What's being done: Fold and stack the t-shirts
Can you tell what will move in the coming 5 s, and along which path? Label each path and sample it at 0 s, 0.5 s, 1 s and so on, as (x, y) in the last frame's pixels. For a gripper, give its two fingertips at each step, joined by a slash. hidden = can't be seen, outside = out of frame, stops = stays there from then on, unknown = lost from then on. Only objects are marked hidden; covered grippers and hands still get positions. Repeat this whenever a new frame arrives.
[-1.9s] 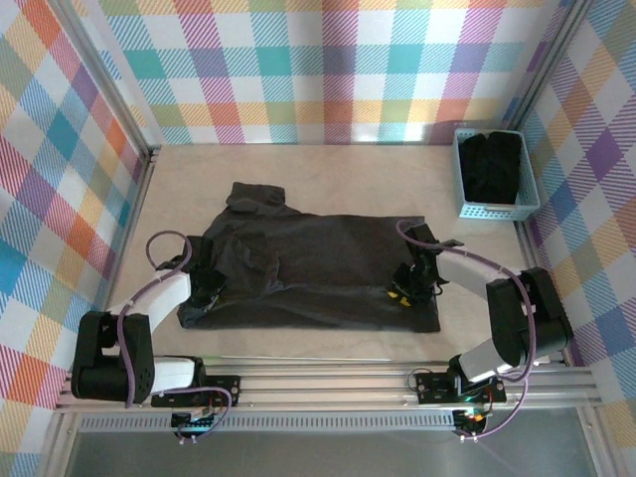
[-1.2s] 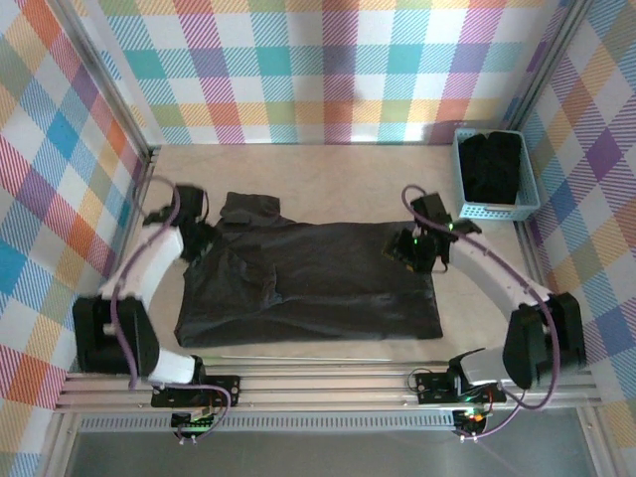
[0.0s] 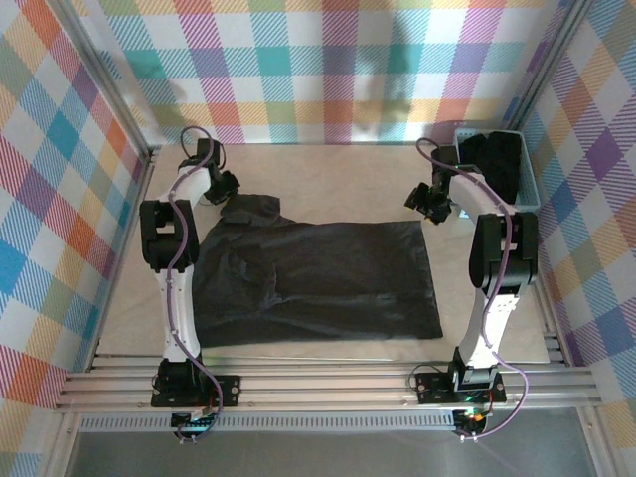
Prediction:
dark grey t-shirt: (306, 277) (306, 277) (306, 276) (305, 274) (305, 275) (307, 284) (308, 295) stops
robot's left gripper: (230, 195)/(234, 193) (233, 192)/(233, 192) (231, 180)/(231, 180) (233, 171)/(233, 171) (232, 175)/(232, 175) (211, 219)/(211, 219) (192, 265)/(192, 265) (191, 281)/(191, 281) (192, 293)/(192, 292) (192, 298)/(192, 298) (203, 294)/(203, 294)
robot's right gripper: (412, 208)/(426, 217) (415, 212)/(428, 219) (415, 215)/(425, 221) (417, 222)/(421, 224) (419, 222)/(419, 222) (424, 238)/(424, 239) (428, 258)/(428, 258) (433, 266)/(433, 266) (431, 276)/(432, 276) (433, 278)/(433, 278) (429, 280)/(435, 285)

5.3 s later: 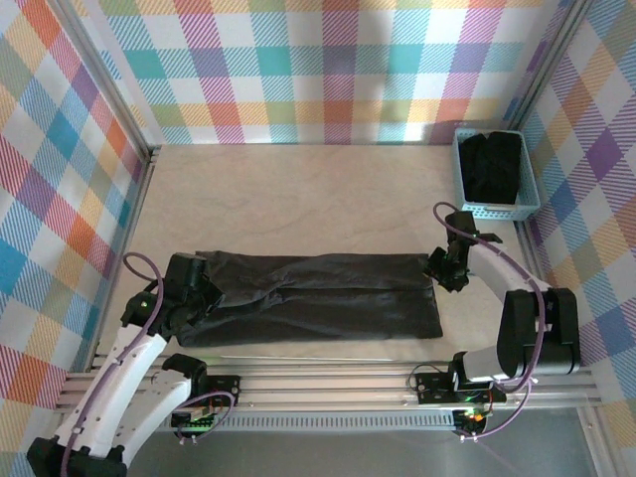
robot's left gripper: (214, 296)/(214, 296) (228, 297)/(228, 297) (227, 309)/(227, 309) (214, 293)/(231, 283) (238, 281)/(251, 274) (245, 286)/(247, 285) (260, 291)/(260, 291) (275, 314)/(282, 312) (244, 302)/(255, 295) (207, 318)/(218, 306) (210, 314)/(220, 302)
robot's right gripper: (428, 274)/(439, 282) (428, 270)/(439, 279) (424, 270)/(436, 278) (404, 264)/(417, 271) (380, 263)/(393, 269) (380, 259)/(393, 265) (379, 260)/(392, 265) (378, 262)/(390, 268) (366, 268)/(379, 273) (286, 283)/(295, 284) (277, 306)/(282, 306)

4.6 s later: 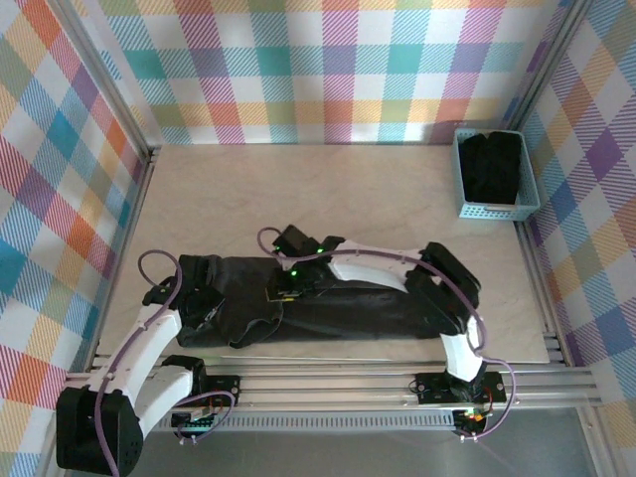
dark grey t-shirt: (307, 298) (307, 298) (307, 298) (307, 298) (307, 298) (311, 290) (316, 279) (320, 257) (322, 248) stops
robot's left gripper: (207, 314)/(217, 303) (212, 311)/(221, 301) (213, 303)/(213, 303) (205, 277)/(205, 277) (191, 287)/(202, 277) (209, 294)/(219, 282) (229, 301)/(236, 290) (263, 206)/(269, 199) (317, 169)/(321, 161) (289, 189)/(299, 178) (270, 343)/(286, 336)
robot's right gripper: (273, 296)/(280, 296) (278, 307)/(283, 307) (286, 305)/(293, 305) (334, 275)/(345, 278) (356, 270)/(367, 274) (378, 262)/(389, 267) (388, 266)/(398, 269) (394, 275)/(403, 280) (330, 296)/(340, 301) (348, 281)/(361, 289) (361, 302)/(377, 307)

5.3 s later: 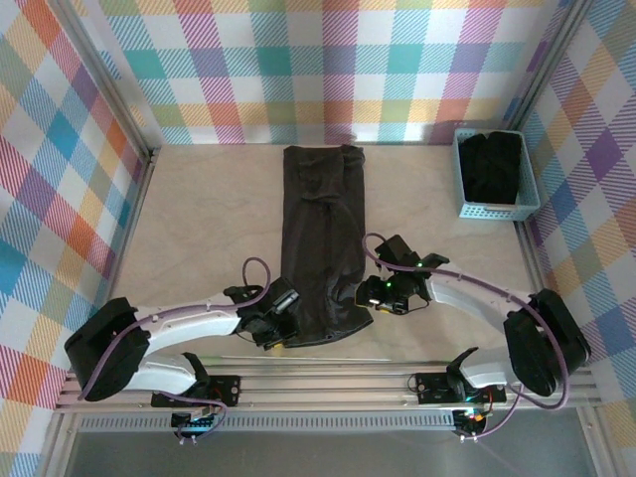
dark grey t-shirt: (323, 246) (323, 246) (324, 246) (324, 249) (324, 236) (324, 217) (324, 213) stops
robot's left gripper: (282, 341)/(295, 335) (283, 340)/(289, 338) (293, 333)/(294, 333) (286, 335)/(286, 335) (289, 318)/(290, 318) (290, 235)/(291, 235) (287, 216)/(302, 202) (270, 275)/(283, 258) (277, 277)/(283, 264) (285, 266)/(291, 251) (285, 260)/(288, 253)
robot's right gripper: (360, 303)/(375, 307) (358, 316)/(371, 320) (364, 326)/(365, 326) (363, 341)/(364, 341) (364, 330)/(364, 331) (356, 245)/(356, 245) (353, 205)/(365, 215) (358, 254)/(373, 266) (356, 261)/(365, 270) (358, 262)/(358, 262) (359, 260)/(359, 261)

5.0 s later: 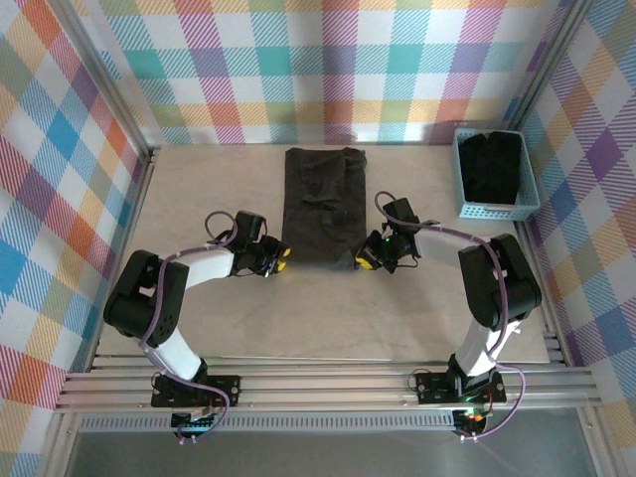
dark grey t-shirt: (324, 210) (323, 235) (321, 249) (320, 246) (320, 241) (320, 241) (317, 236) (256, 197) (211, 171) (206, 167) (206, 167)
robot's left gripper: (285, 261)/(288, 253) (285, 276)/(285, 276) (270, 290)/(271, 289) (271, 231)/(271, 230) (273, 229)/(285, 212) (318, 283)/(327, 262) (333, 266)/(334, 260) (255, 216)/(255, 214) (215, 186)/(215, 184) (198, 201)/(217, 174) (170, 268)/(203, 250)
robot's right gripper: (359, 260)/(359, 261) (360, 271)/(360, 271) (366, 297)/(367, 297) (362, 228)/(363, 228) (369, 207)/(383, 220) (375, 257)/(390, 270) (376, 259)/(389, 270) (374, 260)/(386, 270) (365, 241)/(377, 252) (377, 216)/(401, 230) (424, 253)/(460, 260)

